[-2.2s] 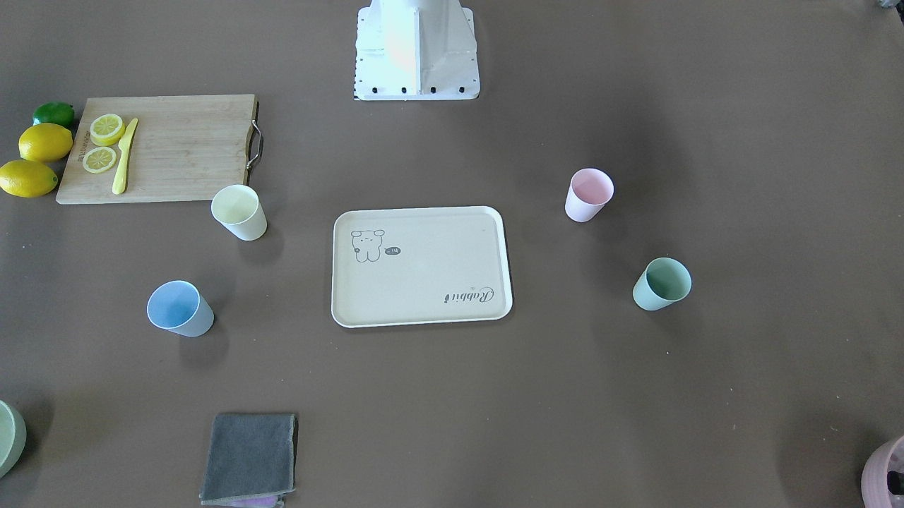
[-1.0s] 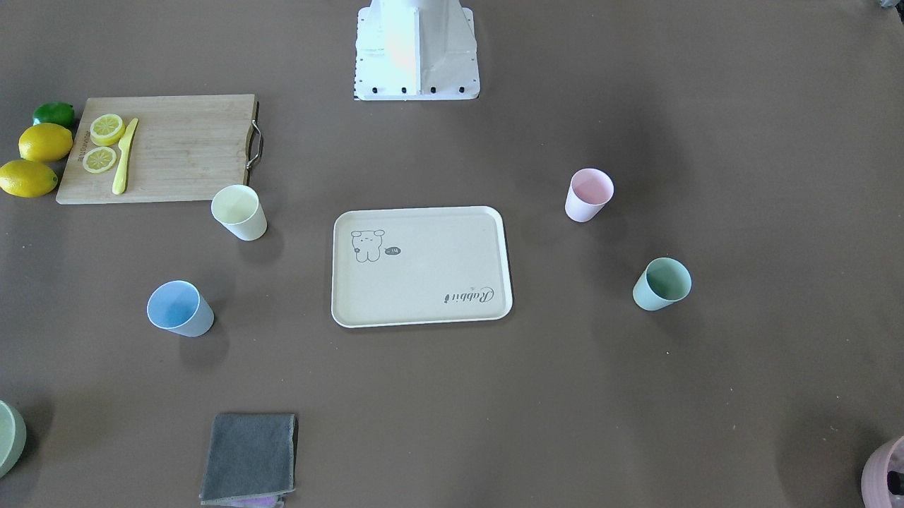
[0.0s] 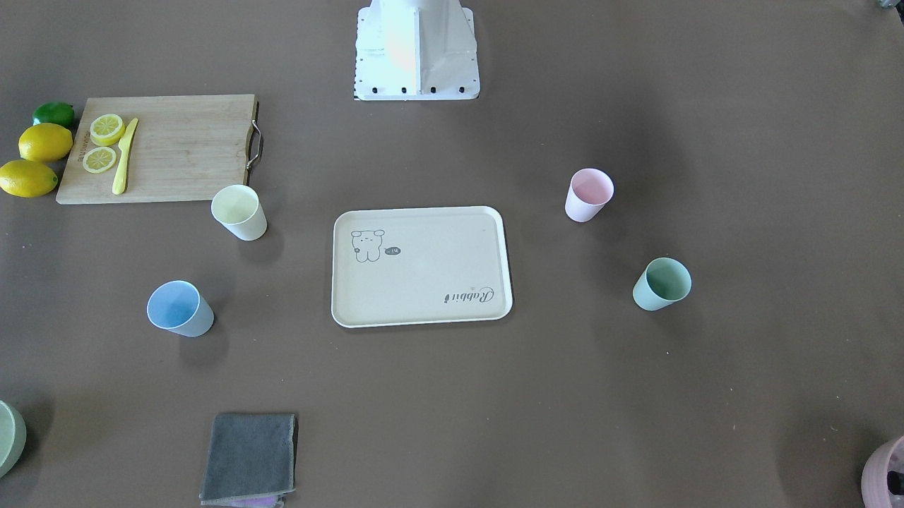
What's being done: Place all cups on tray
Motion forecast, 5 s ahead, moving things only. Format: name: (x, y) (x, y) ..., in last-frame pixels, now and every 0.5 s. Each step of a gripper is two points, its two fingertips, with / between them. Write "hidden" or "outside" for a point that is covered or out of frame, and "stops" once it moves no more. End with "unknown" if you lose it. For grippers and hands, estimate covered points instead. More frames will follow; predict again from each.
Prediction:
pink cup: (589, 195) (589, 195) (589, 195) (589, 195) (589, 195) (589, 195) (589, 195) (589, 195) (589, 195) (574, 194) (548, 192)
robot's left gripper: outside outside outside outside/(892, 199) (846, 235)/(791, 221) (742, 215)/(692, 207) (666, 195)/(618, 190) (642, 190)/(596, 184) (628, 195)/(595, 190) (608, 193)/(594, 191) (595, 194)/(594, 194)

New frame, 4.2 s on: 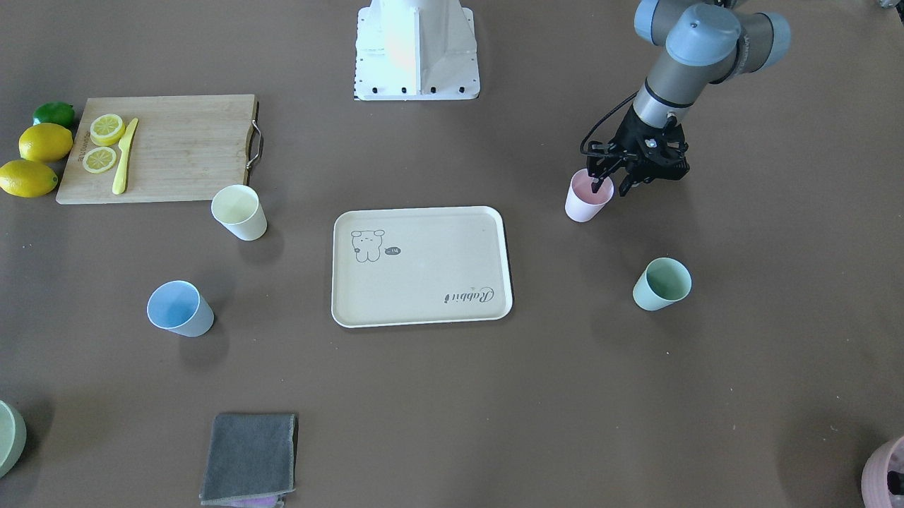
pink cup: (589, 195) (563, 193) (537, 192) (511, 191) (504, 205) (496, 217) (482, 217) (471, 218) stops
robot's left gripper: (620, 195)/(594, 191) (598, 191)/(597, 191) (577, 196)/(576, 196) (535, 189)/(534, 189) (528, 201)/(527, 201) (519, 214)/(517, 214) (499, 217)/(498, 217) (491, 215)/(490, 215) (505, 220)/(480, 220) (514, 218)/(464, 217) (516, 219)/(466, 219)
robot's right gripper: outside outside outside (31, 199)/outside (168, 201)/(108, 201) (228, 214)/(169, 214) (229, 219)/(171, 219) (227, 220)/(170, 219) (231, 217)/(174, 216) (231, 213)/(178, 214) (239, 214)/(190, 215)

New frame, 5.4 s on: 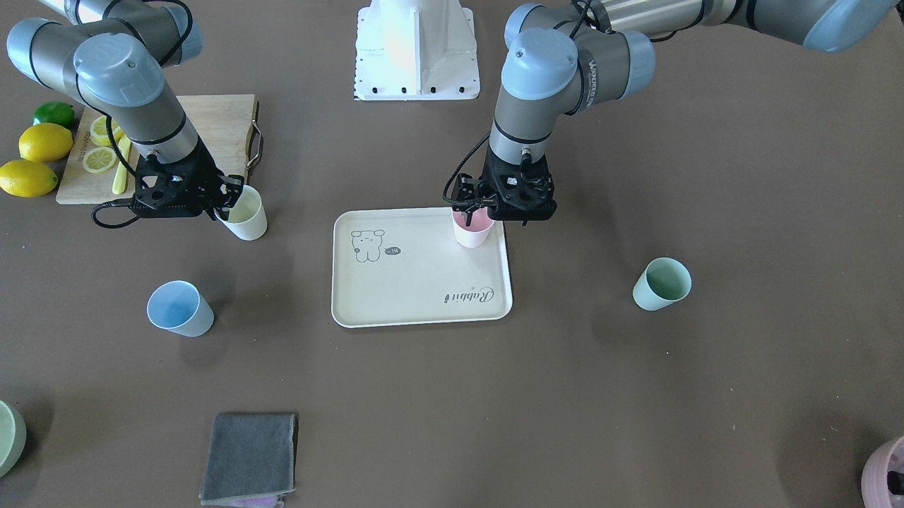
pale yellow cup: (240, 212) (253, 201) (289, 212) (318, 220) (346, 227) (371, 233) stops
green cup: (661, 284) (661, 284) (661, 284) (661, 284) (661, 284) (661, 284) (661, 284) (660, 282) (658, 280) (641, 272) (620, 263)
robot's left gripper: (521, 223)/(470, 223) (553, 238)/(499, 236) (629, 269)/(571, 263) (715, 291)/(654, 281) (757, 309)/(695, 297) (755, 320)/(696, 308) (740, 300)/(686, 289) (708, 280)/(658, 270) (675, 280)/(648, 274) (667, 286)/(665, 285) (624, 265)/(622, 265)
robot's right gripper: (230, 217)/(215, 217) (233, 204)/(232, 204) (277, 219)/(275, 219) (329, 247)/(327, 247) (351, 238)/(349, 238) (355, 233)/(353, 233) (371, 228)/(333, 230) (361, 226)/(307, 229) (343, 229)/(289, 231) (330, 235)/(275, 236) (266, 256)/(209, 259)

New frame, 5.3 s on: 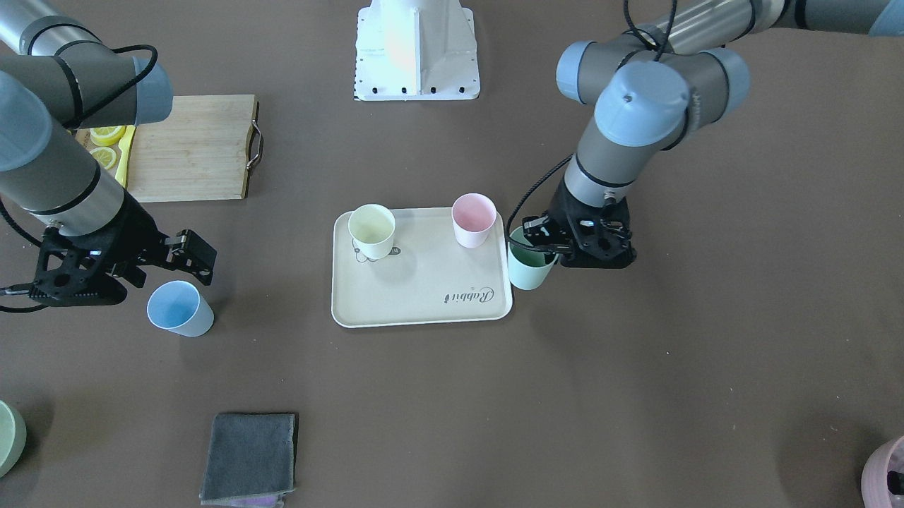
green cup: (533, 257) (509, 259) (486, 262) (481, 268) (480, 276) stops
blue cup: (179, 308) (179, 308) (179, 308) (179, 308) (179, 308) (188, 301) (200, 290) (246, 286) (302, 283) (358, 280) (371, 279)
robot's left gripper: (555, 260)/(553, 260) (510, 263)/(508, 263) (499, 264)/(498, 264) (505, 277)/(487, 276) (529, 278)/(476, 276) (529, 274)/(474, 272) (547, 274)/(490, 270) (632, 294)/(572, 284) (710, 298)/(647, 283) (761, 305)/(693, 289) (792, 307)/(721, 291)
robot's right gripper: (211, 278)/(150, 281) (167, 315)/(104, 317) (158, 320)/(97, 323) (160, 314)/(100, 316) (179, 303)/(122, 306) (176, 305)/(146, 307) (177, 296)/(175, 296) (231, 276)/(229, 276) (305, 279)/(303, 279) (347, 279)/(345, 279) (364, 280)/(347, 279)

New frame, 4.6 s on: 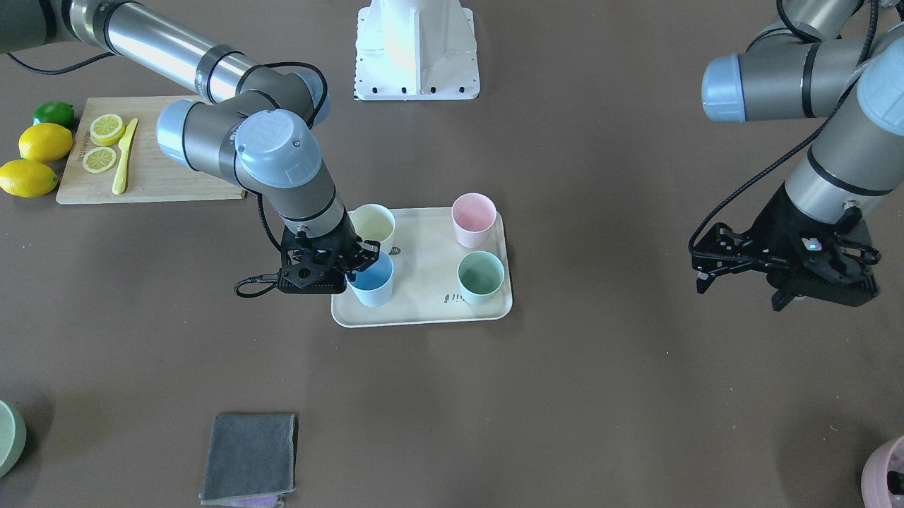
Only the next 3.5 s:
robot's left gripper: (770, 307)/(701, 290) (797, 306)/(726, 290) (825, 290)/(755, 277) outside/(855, 238) outside outside outside outside
robot's right gripper: (352, 277)/(350, 277) (366, 285)/(337, 284) (308, 276)/(248, 270) (143, 225)/(78, 223) outside outside outside outside

